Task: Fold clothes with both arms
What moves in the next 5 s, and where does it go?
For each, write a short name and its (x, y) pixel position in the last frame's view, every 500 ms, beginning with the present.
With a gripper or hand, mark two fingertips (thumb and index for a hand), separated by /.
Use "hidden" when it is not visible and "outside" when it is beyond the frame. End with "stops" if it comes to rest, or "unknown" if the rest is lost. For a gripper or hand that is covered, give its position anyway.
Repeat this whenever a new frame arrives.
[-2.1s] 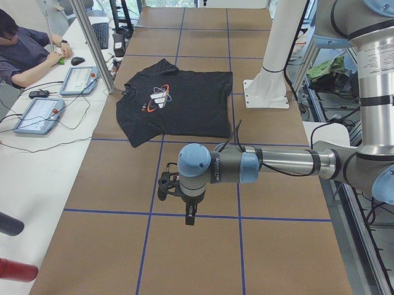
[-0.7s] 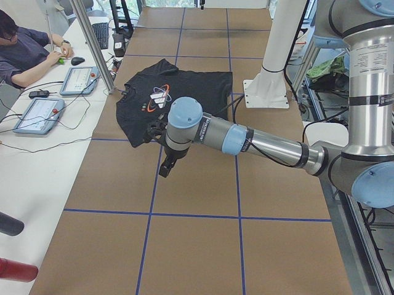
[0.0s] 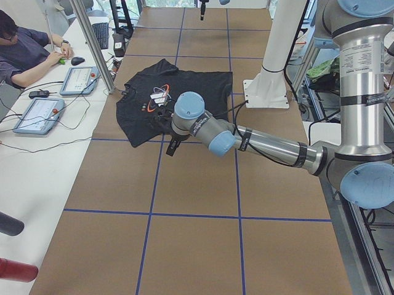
robot's left gripper: (171, 151)/(181, 134) (179, 144)/(187, 128) (190, 141)/(196, 125) stops
robot's right gripper: (202, 22)/(202, 20) (206, 30)/(207, 27) (210, 40)/(212, 37) (204, 47)/(206, 43) (187, 51)/(189, 46) (171, 56)/(172, 51) (162, 61)/(164, 56) (163, 61)/(164, 58) (163, 62)/(164, 59) (163, 61)/(163, 61) (160, 60)/(160, 60)

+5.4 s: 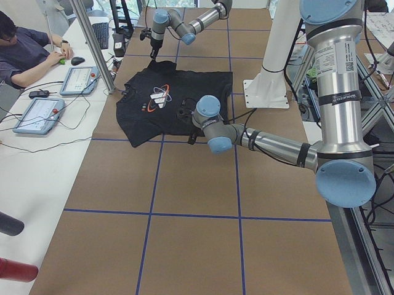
robot's left gripper: (190, 140)/(196, 124) (190, 140)/(196, 124) (189, 140)/(195, 124) (175, 141)/(181, 126) (151, 142)/(156, 128) (125, 144)/(131, 130) (121, 146)/(126, 133) (126, 147)/(131, 136) (128, 147)/(131, 140) (129, 149)/(132, 143) (131, 148)/(134, 143)
robot's right gripper: (154, 63)/(154, 63) (152, 72)/(152, 72) (154, 79)/(155, 77) (155, 78)/(159, 71) (168, 66)/(171, 59) (182, 54)/(183, 47) (187, 51)/(187, 43) stops

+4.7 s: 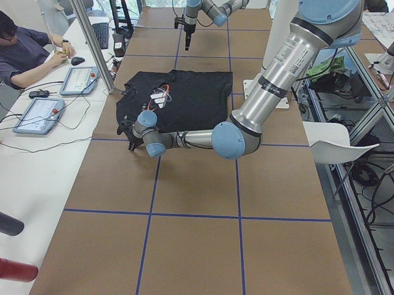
hand on the right: (64, 52)/(68, 56) (64, 52)/(69, 56) (64, 52)/(69, 56) (64, 51)/(68, 56) (63, 51)/(68, 56) (63, 51)/(68, 57) (62, 50)/(67, 55) (61, 50)/(65, 54) stops
robot's left gripper: (130, 149)/(133, 143) (131, 148)/(134, 142) (132, 148)/(134, 143) (133, 149)/(135, 144) (135, 146)/(136, 144) (137, 142)/(137, 142) (135, 136)/(135, 136) (138, 117)/(138, 117) (150, 104)/(150, 104) (151, 104)/(151, 100) (157, 105)/(158, 93)

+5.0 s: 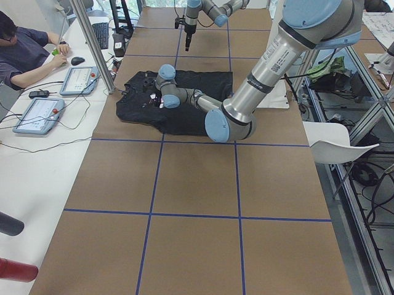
robot's left gripper: (156, 105)/(157, 93) (176, 114)/(177, 101) (202, 124)/(204, 110) (220, 135)/(221, 120) (229, 138)/(230, 124) (230, 137)/(230, 127) (231, 136)/(231, 130) (232, 136)/(232, 132) stops
robot's right gripper: (187, 52)/(189, 45) (198, 53)/(199, 46) (214, 58)/(216, 51) (227, 61)/(228, 55) stops

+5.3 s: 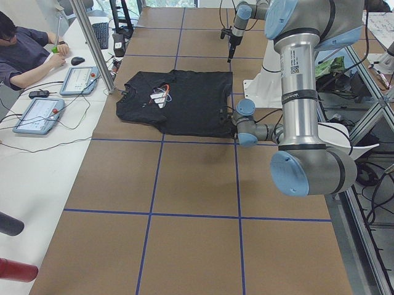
robot's left gripper: (231, 134)/(231, 134) (231, 133)/(231, 133) (231, 133)/(231, 133) (231, 133)/(231, 133) (231, 133)/(231, 133) (231, 133)/(231, 133) (231, 133)/(231, 133) (231, 133)/(231, 133) (231, 133)/(231, 133) (231, 132)/(231, 132) (234, 125)/(234, 125)
robot's right gripper: (229, 63)/(230, 57) (230, 68)/(232, 62) (232, 74)/(233, 67) (232, 74)/(232, 71) (232, 74)/(232, 71) (231, 74)/(232, 71) (232, 74)/(232, 72) (232, 75)/(232, 73) (231, 76)/(231, 74) (230, 75)/(230, 74) (231, 72)/(231, 72)

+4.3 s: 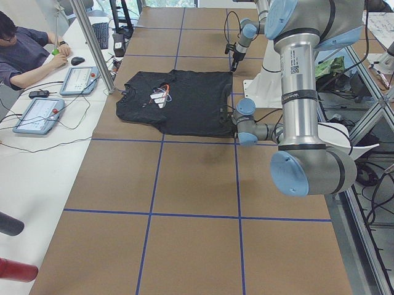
black printed T-shirt: (177, 102) (177, 101) (184, 99) (194, 98) (202, 96) (197, 96) (192, 96) (187, 96) (184, 96) stops
robot's left gripper: (231, 133)/(231, 133) (232, 130)/(232, 130) (241, 116)/(241, 116) (262, 107)/(262, 107) (261, 103)/(261, 103) (234, 102)/(234, 102) (210, 97)/(210, 97) (186, 99)/(186, 99) (168, 104)/(168, 104) (157, 109)/(157, 109) (150, 116)/(150, 116)
robot's right gripper: (230, 75)/(231, 74) (231, 74)/(231, 74) (237, 67)/(237, 67) (255, 58)/(255, 58) (245, 53)/(245, 53) (229, 49)/(229, 49) (216, 49)/(216, 49) (203, 49)/(203, 48) (187, 52)/(188, 52) (177, 55)/(177, 55) (171, 63)/(171, 63)

